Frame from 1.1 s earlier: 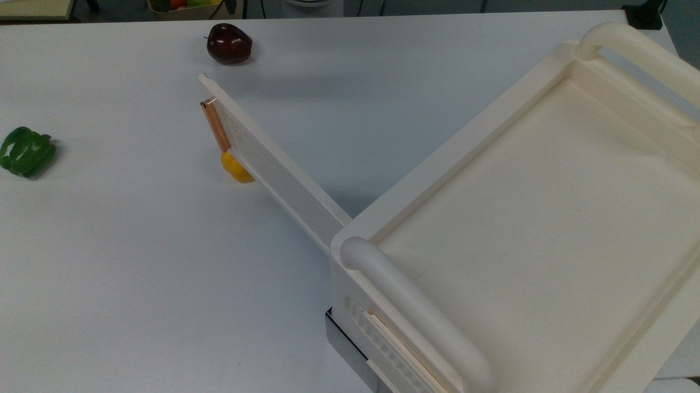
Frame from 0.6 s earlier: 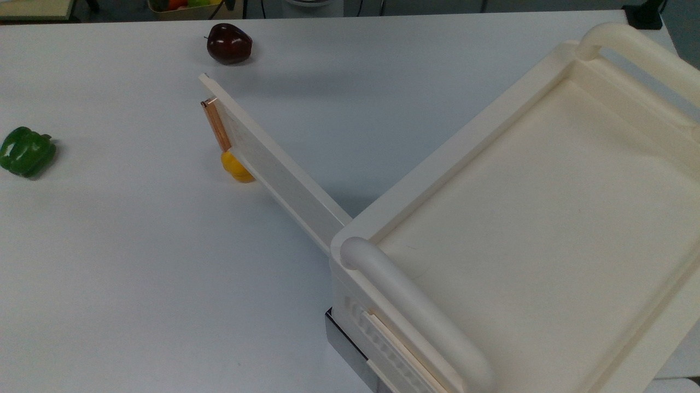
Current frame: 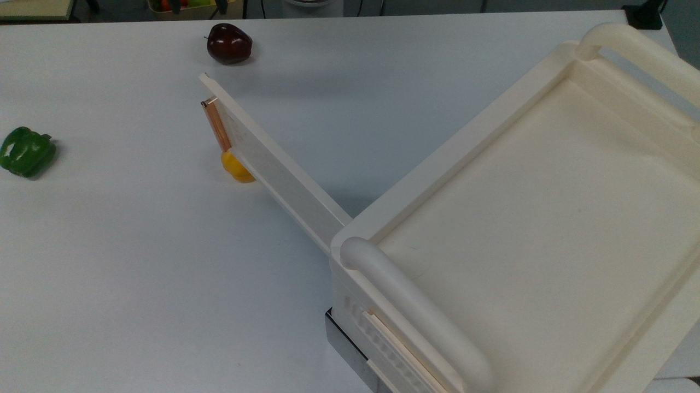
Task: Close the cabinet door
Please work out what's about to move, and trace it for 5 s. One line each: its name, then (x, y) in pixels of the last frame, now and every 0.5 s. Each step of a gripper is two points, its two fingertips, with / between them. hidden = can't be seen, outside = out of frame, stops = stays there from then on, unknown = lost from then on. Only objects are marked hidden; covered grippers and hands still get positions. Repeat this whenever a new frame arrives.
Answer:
white cabinet door with copper handle: (278, 171) (278, 171) (278, 171) (278, 171) (278, 171) (298, 158) (333, 143) (393, 138) (432, 151) hidden hidden
gripper: (181, 12)/(226, 13) (201, 15)/(201, 15) (182, 36)/(182, 36) (141, 77)/(141, 77) (139, 128)/(140, 128) (222, 147)/(223, 147) (308, 138)/(309, 138) (387, 131)/(391, 131) (445, 135)/(446, 135) (467, 152)/(467, 152) (470, 156)/(470, 156)

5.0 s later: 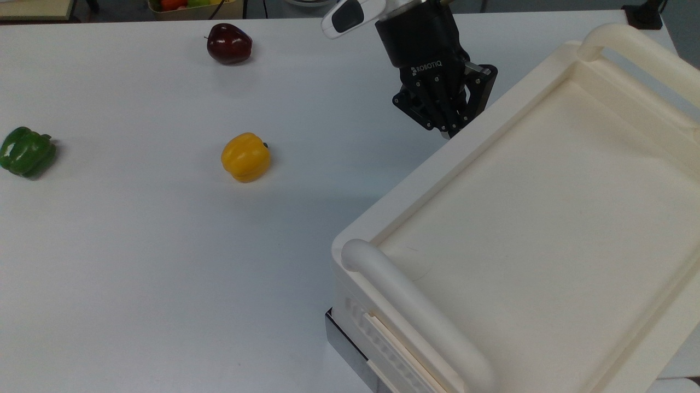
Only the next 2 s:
gripper: (470, 156)/(470, 156) (423, 147)/(424, 147) (286, 77)/(292, 78) (246, 46)/(268, 50) (233, 23)/(290, 31)

